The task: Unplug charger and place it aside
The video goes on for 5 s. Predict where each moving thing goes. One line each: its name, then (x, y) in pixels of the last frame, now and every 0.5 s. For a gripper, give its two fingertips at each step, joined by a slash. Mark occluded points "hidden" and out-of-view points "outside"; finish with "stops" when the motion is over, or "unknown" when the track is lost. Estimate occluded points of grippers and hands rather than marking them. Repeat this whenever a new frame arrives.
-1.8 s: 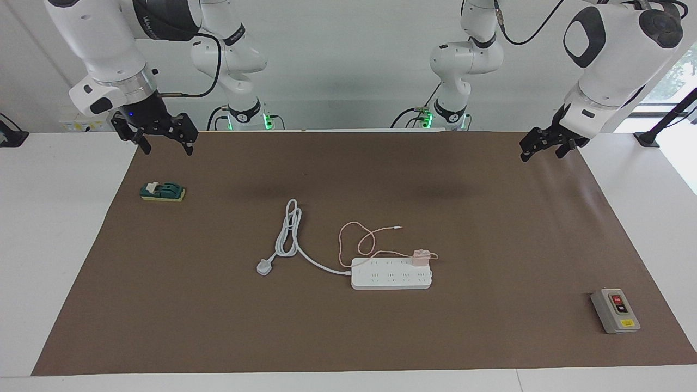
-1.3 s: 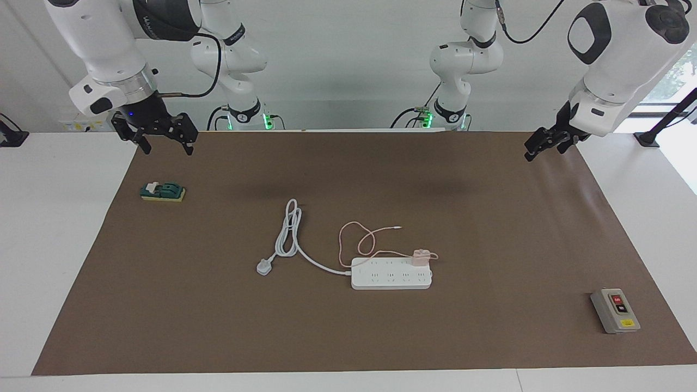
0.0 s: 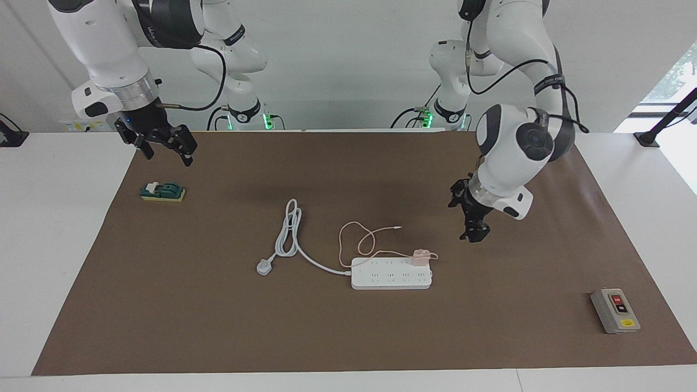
robot's left gripper: (467, 236)/(455, 207) (443, 268)/(430, 238) (422, 267)/(412, 239) (426, 269)/(415, 241) (426, 268)/(415, 241) (426, 266)/(418, 246) (426, 264)/(421, 254) stops
robot's right gripper: (152, 156)/(188, 163) (180, 165)/(209, 179) (232, 177)/(248, 200) (299, 194)/(303, 220) (339, 221)/(340, 252) (348, 238)/(351, 269) (356, 253)/(360, 284) (367, 256)/(372, 286) (367, 258)/(371, 287) stops

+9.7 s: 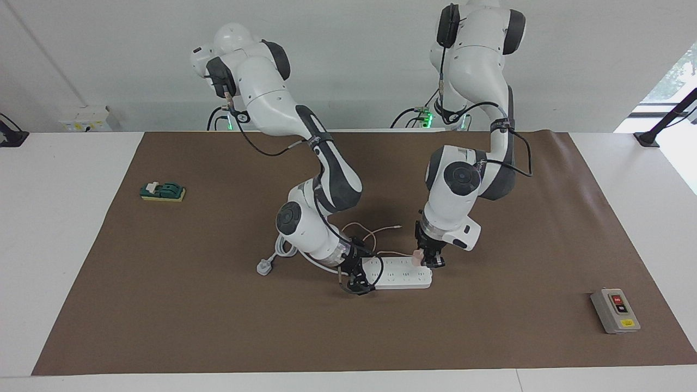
pink charger with cable: (421, 257) (421, 257) (421, 257) (421, 257) (421, 257) (421, 257) (421, 257) (421, 257) (421, 257) (427, 254) (448, 243)
robot's left gripper: (425, 264)/(421, 254) (426, 264)/(422, 254) (462, 238)/(460, 233) (461, 231)/(461, 230) (458, 240)/(455, 234) (449, 255)/(438, 229) (431, 266)/(422, 240) (424, 265)/(419, 253) (424, 264)/(420, 255) (424, 264)/(421, 254) (448, 257)/(443, 248)

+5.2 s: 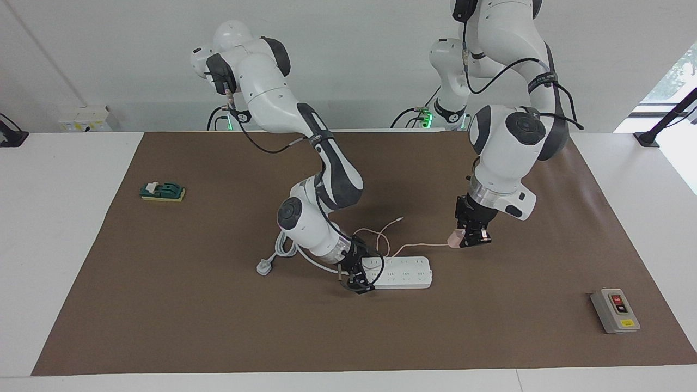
pink charger with cable: (457, 237) (503, 215) (535, 203) (522, 200) (518, 198) (516, 202) (510, 219) (506, 224) stops
robot's left gripper: (464, 246)/(460, 236) (512, 220)/(510, 211) (540, 210)/(540, 201) (525, 206)/(530, 200) (519, 205)/(525, 200) (518, 204)/(525, 199) (514, 207)/(533, 194) (514, 207)/(533, 193) (516, 209)/(535, 195) (520, 219)/(539, 206) (506, 228)/(528, 218)
robot's right gripper: (371, 261)/(372, 288) (371, 261)/(373, 288) (359, 242)/(361, 273) (319, 226)/(325, 256) (240, 191)/(268, 206) (184, 154)/(224, 155) (182, 155)/(220, 156) (171, 155)/(208, 157) (155, 155)/(192, 159) stops

